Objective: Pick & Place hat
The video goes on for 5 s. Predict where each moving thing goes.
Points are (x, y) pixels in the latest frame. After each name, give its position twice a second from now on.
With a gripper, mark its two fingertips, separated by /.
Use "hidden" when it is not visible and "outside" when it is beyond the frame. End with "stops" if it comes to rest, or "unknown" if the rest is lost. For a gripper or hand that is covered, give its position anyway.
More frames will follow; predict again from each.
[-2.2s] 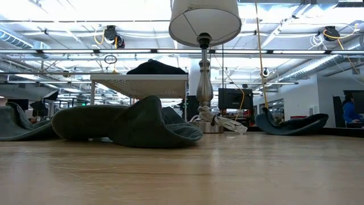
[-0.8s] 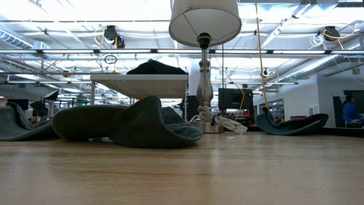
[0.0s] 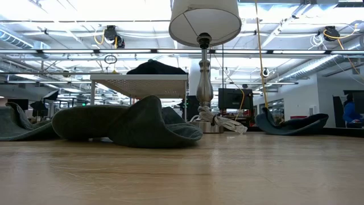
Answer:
dark navy baseball cap: hidden hidden hidden hidden hidden hidden (128, 23) (138, 37) (143, 45) (148, 49) (150, 50)
robot's left gripper: outside outside outside outside outside outside outside (137, 18)/(137, 18) (134, 29)/(134, 29) (144, 36)/(144, 36) (146, 42)/(146, 42)

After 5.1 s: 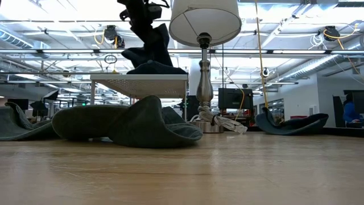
dark navy baseball cap: (151, 50) (151, 51) (152, 53) (153, 58) (151, 58) (146, 57) (141, 56) (137, 54) (134, 54) stops
robot's left gripper: (146, 43)/(146, 43) (146, 48)/(146, 48) (146, 61)/(146, 61) (148, 69)/(150, 69) (148, 68)/(154, 70) (140, 73)/(144, 78) (137, 61)/(139, 65) (134, 63)/(135, 66) (129, 67)/(126, 70) (125, 64)/(123, 68) (128, 64)/(127, 67)
robot's right gripper: outside outside outside outside outside outside outside outside outside outside outside/(174, 32)

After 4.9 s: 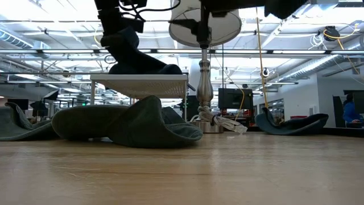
dark navy baseball cap: (132, 54) (134, 54) (135, 54) (135, 54) (139, 56) (139, 57) (136, 57) (133, 57) (129, 56) (127, 58) (121, 61)
robot's left gripper: (126, 64)/(125, 68) (134, 62)/(134, 65) (135, 63)/(135, 65) (135, 63)/(135, 65) (121, 68)/(118, 70) (103, 61)/(101, 62) (115, 36)/(109, 35) (119, 38)/(108, 43) (123, 58)/(115, 61) (128, 55)/(122, 56) (124, 56)/(123, 56)
robot's right gripper: outside/(169, 22) (173, 17)/(176, 46) (152, 35)/(153, 59) (153, 44)/(153, 58) (155, 51)/(155, 51) (155, 52)/(155, 52) (150, 50)/(150, 50) (150, 49)/(150, 50) (147, 45)/(147, 46) (148, 46)/(148, 47) (142, 38)/(142, 43)

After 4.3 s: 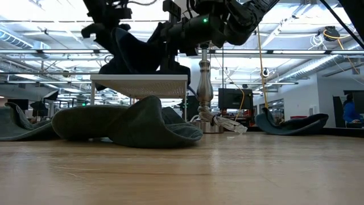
black baseball cap: (164, 72) (164, 72) (165, 73) (165, 73) (165, 73) (165, 73) (165, 73) (165, 73) (163, 72) (160, 71) (151, 69)
dark navy baseball cap: (129, 56) (124, 60) (118, 63) (114, 66) (114, 66) (114, 66) (113, 64) (111, 53) (110, 46) stops
robot's left gripper: (126, 57)/(119, 59) (125, 55)/(124, 55) (120, 57)/(120, 57) (113, 60)/(113, 60) (113, 60)/(113, 60) (114, 60)/(113, 60) (114, 59)/(114, 59) (112, 38)/(112, 38) stops
robot's right gripper: (147, 46)/(147, 46) (144, 44)/(144, 47) (139, 27)/(140, 42) (182, 27)/(190, 41) (207, 65)/(214, 75) (201, 94)/(208, 103) (198, 96)/(205, 104) (182, 79)/(188, 87) (185, 79)/(192, 88) (182, 80)/(189, 88) (173, 71)/(180, 80)

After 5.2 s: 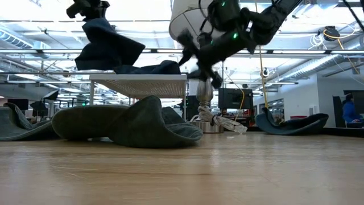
dark navy baseball cap: (109, 46) (110, 44) (110, 43) (110, 43) (110, 43) (110, 43) (110, 43) (110, 43) (111, 42) (126, 41) (139, 50)
robot's left gripper: (110, 36)/(110, 36) (113, 33)/(113, 33) (112, 33)/(112, 33) (112, 33)/(112, 33) (112, 33)/(112, 33) (112, 33)/(112, 33) (113, 33)/(113, 33) (112, 33)/(112, 33) (111, 34)/(111, 34) (126, 30)/(126, 30) (140, 42)/(140, 42)
robot's right gripper: (173, 66)/(180, 75) (163, 37)/(169, 44) (158, 42)/(162, 42) (140, 58)/(144, 54) (149, 71)/(152, 66) (151, 71)/(153, 66) (144, 74)/(148, 70) (143, 47)/(147, 44) (185, 39)/(190, 43) outside/(208, 8) outside/(213, 2)

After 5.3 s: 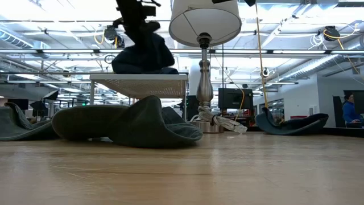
dark navy baseball cap: (144, 56) (145, 61) (144, 61) (144, 60) (144, 61) (143, 63) (142, 64) (141, 65) (141, 65) (142, 66) (144, 66)
robot's left gripper: (144, 50)/(144, 50) (150, 58)/(151, 58) (146, 53)/(151, 55) (142, 35)/(148, 38) (151, 41)/(152, 45) (153, 56)/(154, 59) (150, 68)/(151, 71) (150, 43)/(151, 45) (146, 8)/(146, 4) outside outside
robot's right gripper: outside/(213, 2) outside/(212, 2) outside/(211, 3) outside/(205, 6) (197, 2)/(201, 14) outside/(196, 3) outside/(195, 1) (185, 20)/(190, 25) (163, 51)/(171, 55) (167, 72)/(175, 74) (169, 74)/(177, 75)

